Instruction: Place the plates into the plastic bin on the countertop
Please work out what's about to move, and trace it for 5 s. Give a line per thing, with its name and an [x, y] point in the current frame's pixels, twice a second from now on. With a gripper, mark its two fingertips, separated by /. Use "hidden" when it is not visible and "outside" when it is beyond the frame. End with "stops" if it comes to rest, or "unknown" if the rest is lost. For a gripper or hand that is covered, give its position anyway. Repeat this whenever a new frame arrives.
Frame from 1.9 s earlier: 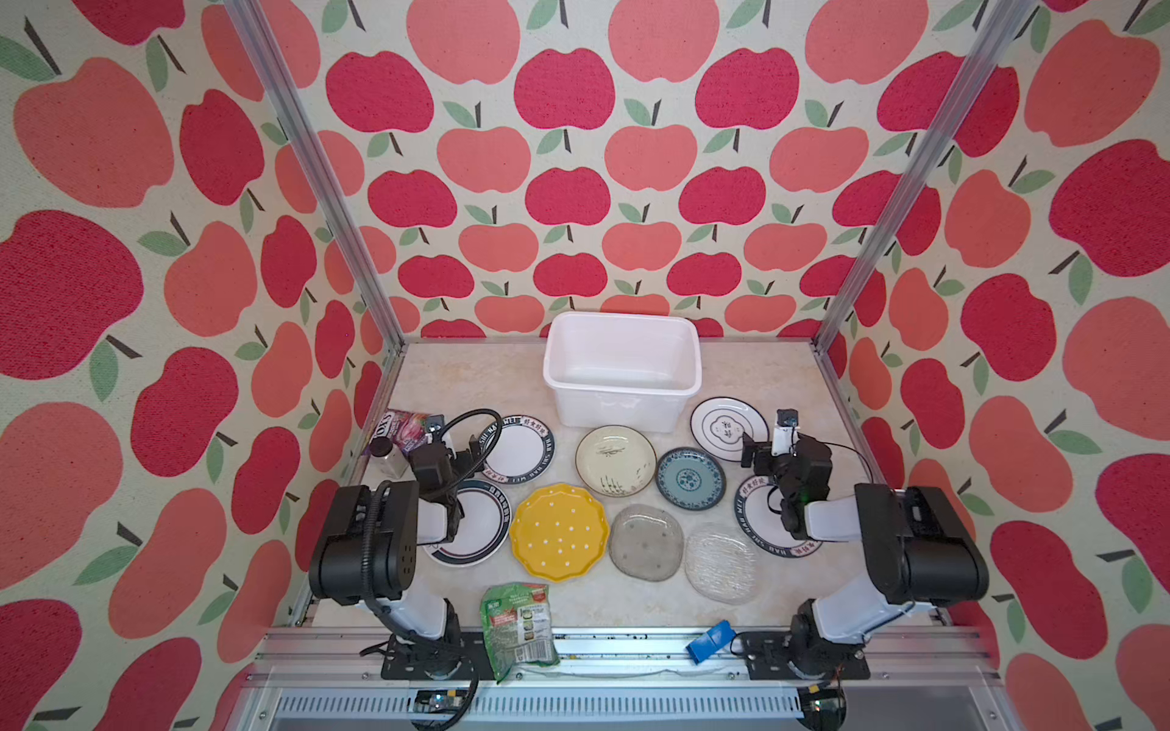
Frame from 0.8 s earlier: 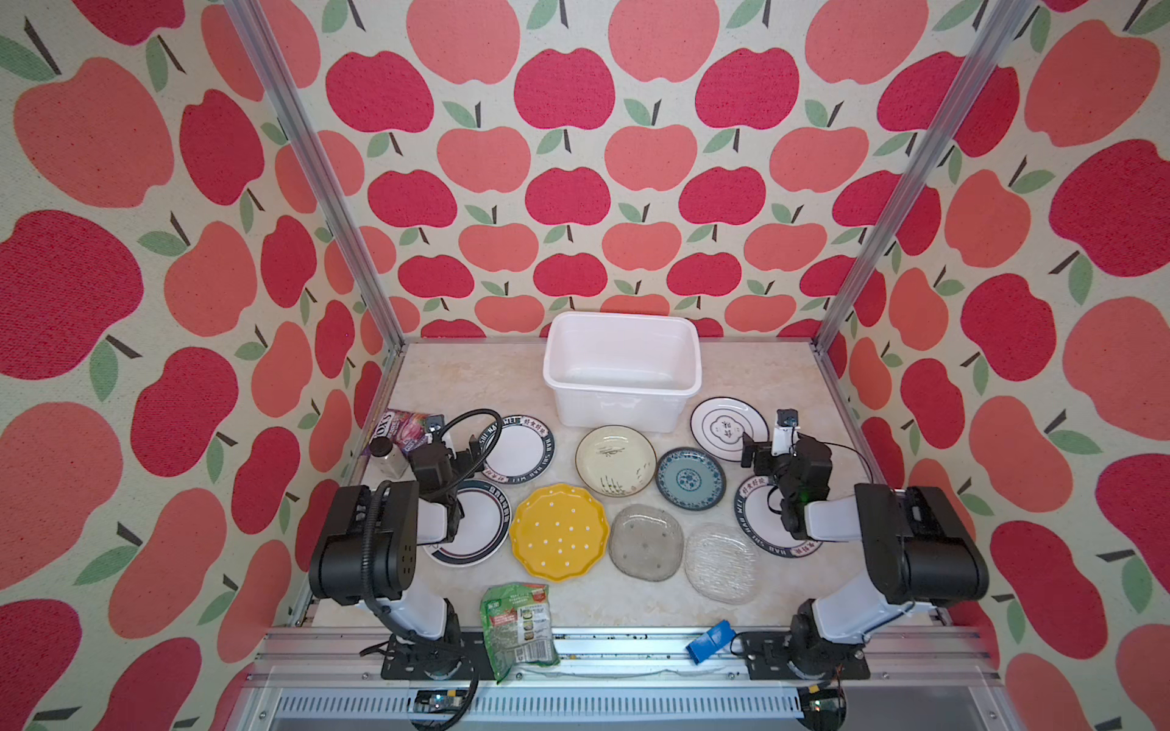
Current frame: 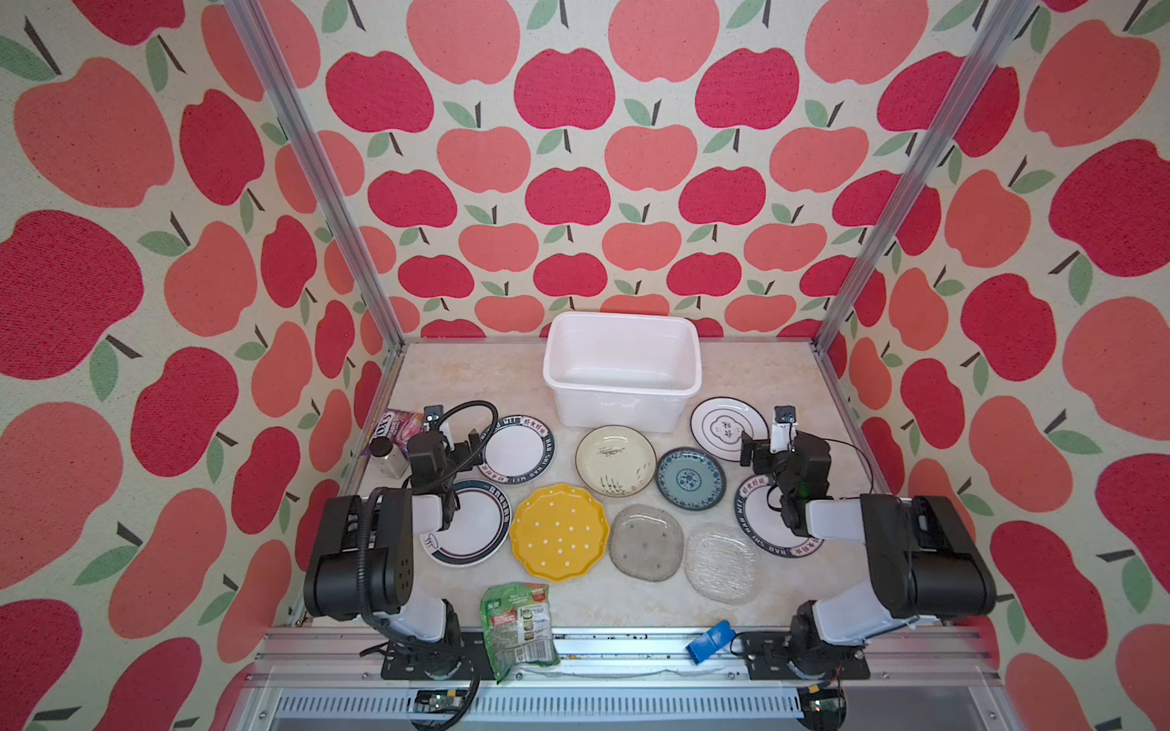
robot's left gripper: [431, 438]/[474, 432] [418, 392]/[463, 378] [491, 478]/[529, 465] [505, 555]/[539, 541] [498, 562]/[527, 545] [506, 549]/[528, 534] [509, 550]/[528, 538] [515, 542]/[534, 531] [518, 534]/[537, 524] [517, 546]/[537, 537] [513, 547]/[531, 538]
robot's right gripper: [746, 431]/[790, 430] [759, 386]/[808, 390] [639, 443]/[668, 434] [596, 513]/[614, 505] [594, 519]/[610, 512] [594, 512]/[607, 507] [595, 515]/[608, 510] [590, 517]/[601, 513] [598, 517]/[605, 515] [584, 510]/[597, 507] [583, 512]/[591, 511]

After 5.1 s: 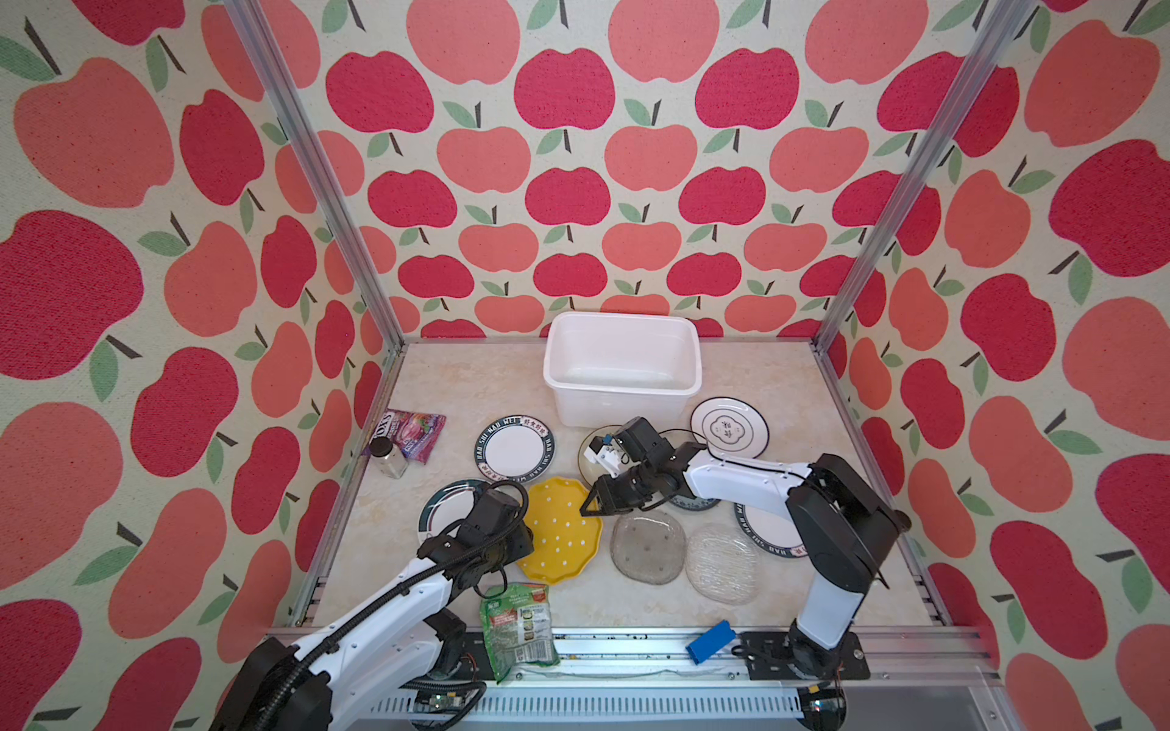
yellow dotted plate: [554, 530] [556, 528] [571, 488] [596, 422] [619, 319] [610, 333] [612, 360] [619, 371] [615, 378] [608, 386] [607, 387]
robot's left gripper: [514, 544]/[533, 535] [514, 539]/[535, 530] [521, 480]/[557, 467] [491, 434]/[527, 415] [505, 430]/[537, 412] [507, 432]/[539, 415] [508, 438]/[538, 419] [510, 437]/[540, 419] [508, 446]/[538, 426] stops
robot's right gripper: [580, 511]/[587, 511] [581, 514]/[587, 514] [598, 481]/[603, 482] [635, 408]/[639, 410] [649, 325]/[653, 329] [641, 339]/[646, 343] [638, 355]/[644, 359] [641, 367]/[647, 370] [633, 372]/[642, 376] [630, 371]/[646, 378] [634, 365]/[651, 371]

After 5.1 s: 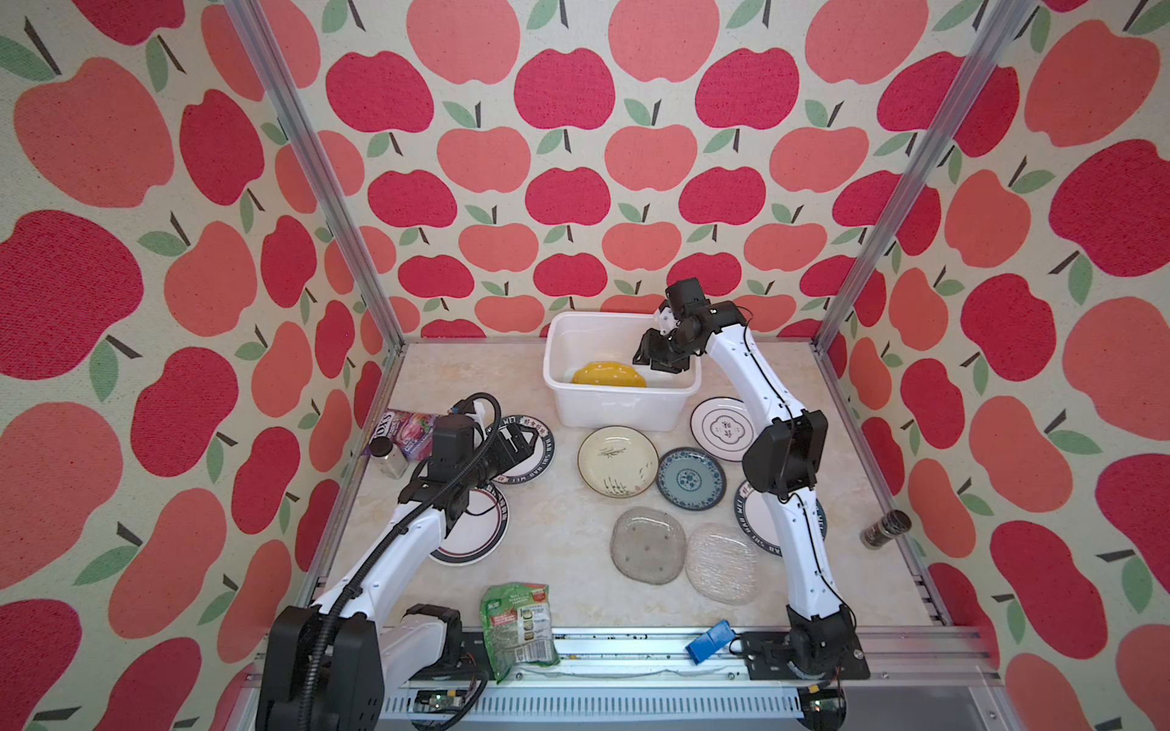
white plate with green and red rim: [463, 521] [463, 521] [463, 521] [463, 521] [463, 521] [463, 521] [463, 521] [463, 521] [463, 520] [471, 517] [522, 476]
robot's left gripper: [505, 452]/[536, 432] [509, 446]/[544, 427] [533, 463]/[572, 450] [522, 470]/[560, 454] [472, 470]/[504, 443] [465, 484]/[494, 454] [458, 489]/[486, 458] [455, 494]/[482, 462] [453, 499]/[480, 467] [455, 501]/[481, 469] [441, 459]/[471, 428]
robot's right gripper: [635, 359]/[652, 364] [667, 306]/[686, 309] [684, 409]/[701, 409] [682, 430]/[694, 433] [569, 483]/[580, 482] [521, 501]/[533, 500] [510, 512]/[521, 513] [500, 508]/[510, 510] [497, 506]/[502, 508] [504, 510]/[505, 510] [556, 474]/[557, 475]

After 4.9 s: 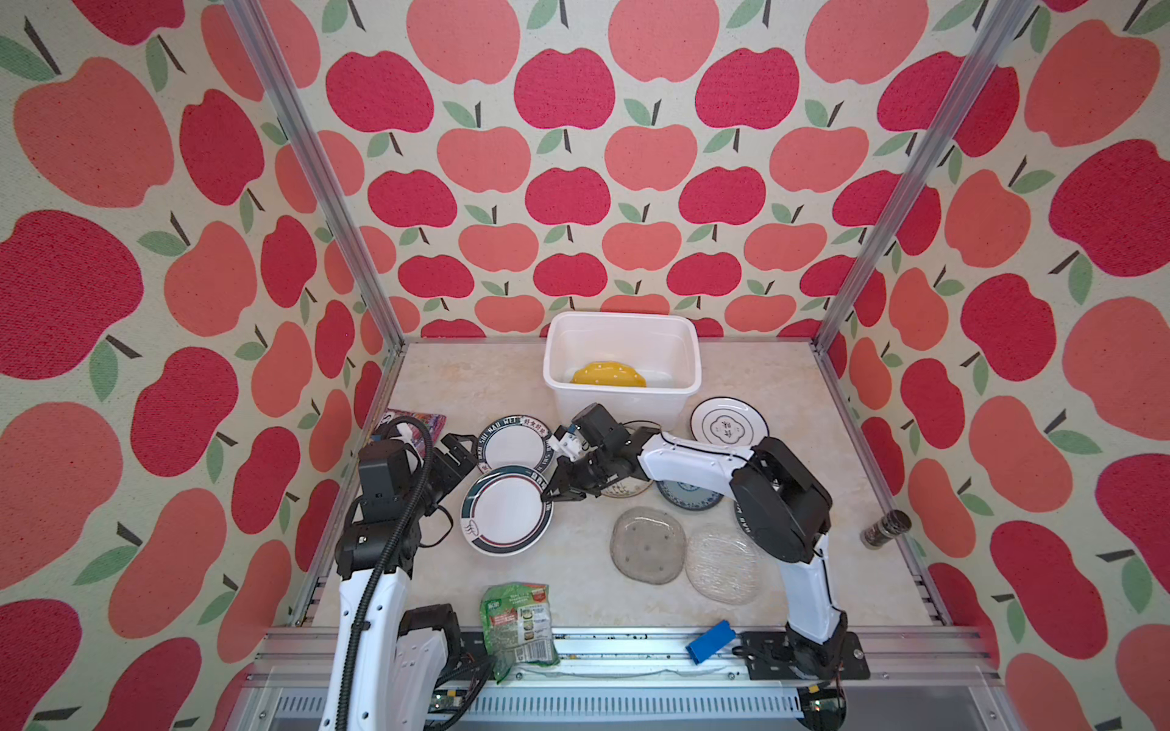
white plate with green and red rim: [506, 510] [585, 340] [606, 346] [624, 355] [625, 373] [609, 387] stops
robot's left gripper: [445, 471]/[474, 439] [444, 442]/[474, 411] [471, 432]/[503, 407] [485, 436]/[517, 414] [484, 440]/[517, 417] [482, 442]/[516, 418] [475, 456]/[506, 429] [463, 482]/[484, 454] [474, 486]/[484, 467] [483, 469]/[487, 460] [489, 459]/[489, 458]
robot's right gripper: [544, 496]/[545, 496] [626, 344]/[627, 345] [651, 338]/[651, 338] [656, 354]/[657, 355] [655, 363]/[661, 365] [651, 364]/[660, 366] [655, 310]/[665, 312] [617, 351]/[627, 352] stops

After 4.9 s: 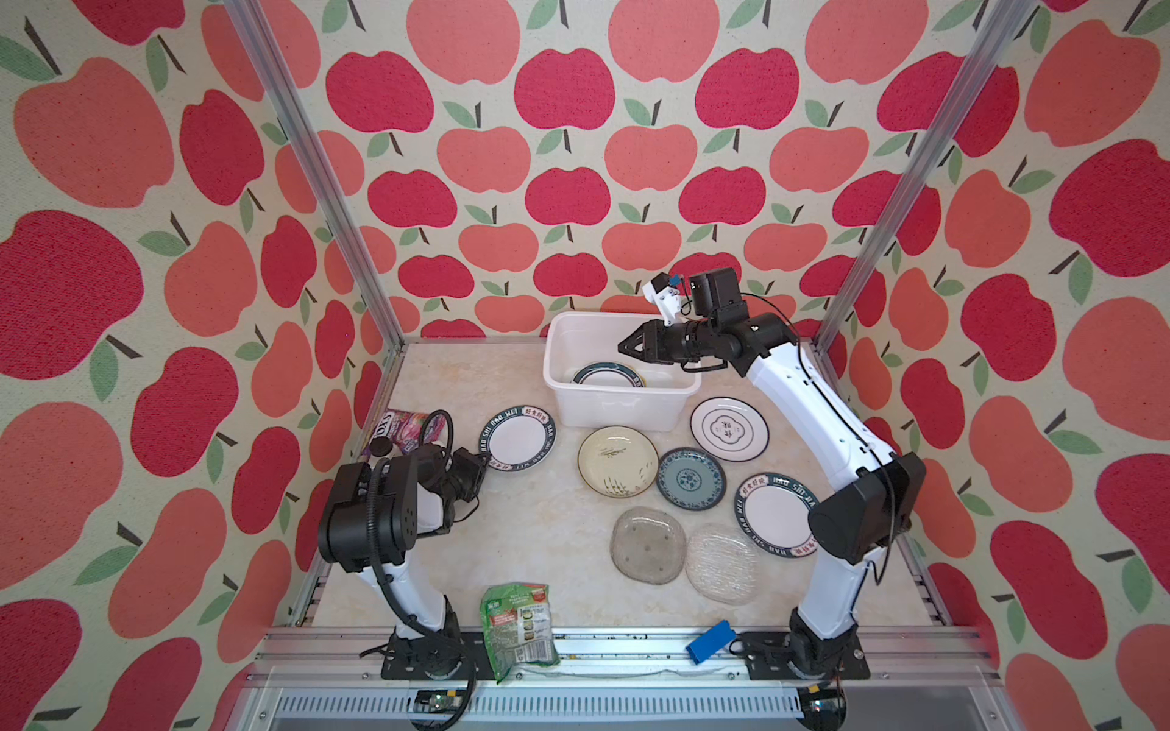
white plate with lettered green rim: [517, 439] [513, 449] [506, 448] [522, 449] [534, 452] [539, 453] [542, 444] [550, 419] [567, 336] [601, 307] [616, 349]
robot's left gripper: [488, 460]/[489, 459] [483, 467]/[484, 466] [466, 462]/[467, 461] [478, 459]/[479, 458] [496, 464]/[497, 463] [495, 463]/[496, 463] [499, 456]/[500, 455] [508, 435]/[509, 433] [497, 370]/[523, 343] [479, 367]/[503, 338] [483, 377]/[507, 347]
robot's right gripper: [620, 347]/[628, 349] [615, 359]/[622, 360] [588, 383]/[600, 386] [572, 417]/[585, 420] [577, 432]/[589, 434] [581, 426]/[593, 427] [576, 427]/[583, 428] [586, 413]/[587, 413] [604, 331]/[605, 331] [635, 308]/[636, 309] [648, 343]/[649, 344]

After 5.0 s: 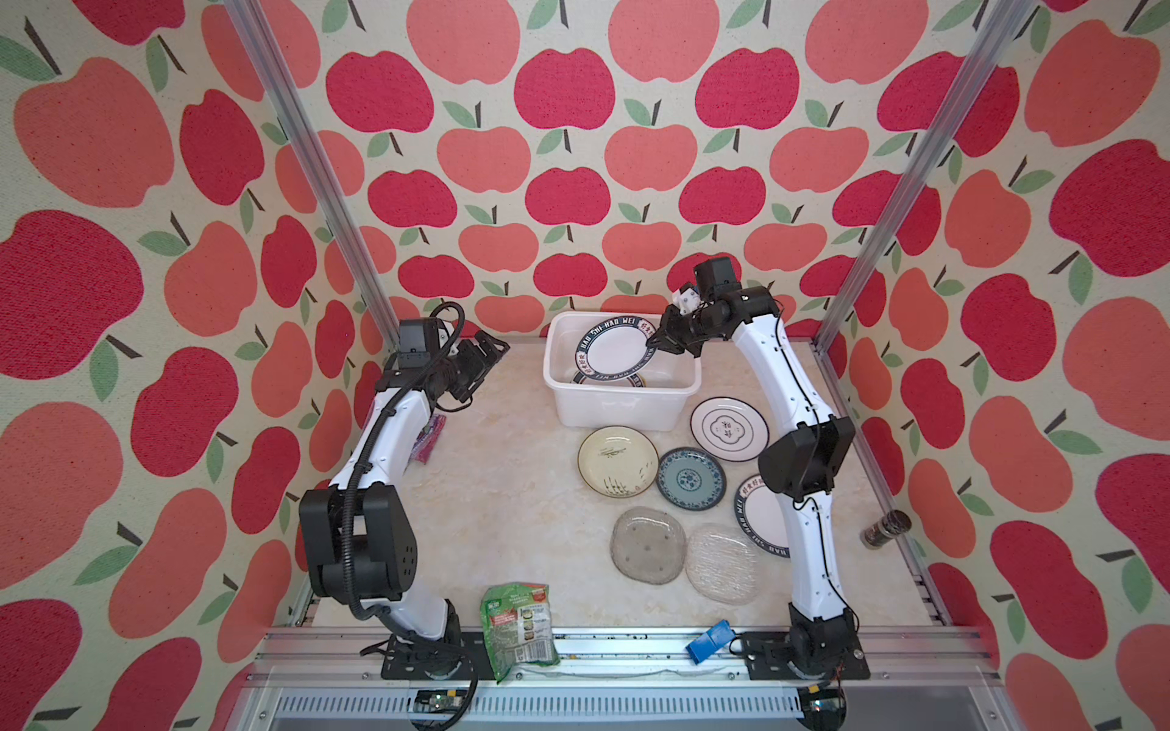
white plate with lettered green rim: [616, 349] [615, 366] [609, 379] stops
robot's left gripper: [483, 377]/[507, 347] [484, 380]/[508, 349] [485, 379]/[509, 349] [484, 370]/[507, 339] [482, 394]/[510, 364] [498, 417]/[530, 395] [518, 417]/[550, 400] [530, 420]/[561, 403] stops
robot's right gripper: [648, 343]/[649, 344] [651, 361]/[652, 362] [644, 369]/[651, 374] [646, 364]/[653, 370] [688, 294]/[696, 302] [710, 348]/[721, 355] [741, 422]/[752, 429] [773, 437]/[782, 448] [770, 445]/[777, 456] [764, 441]/[771, 451] [761, 436]/[765, 443]

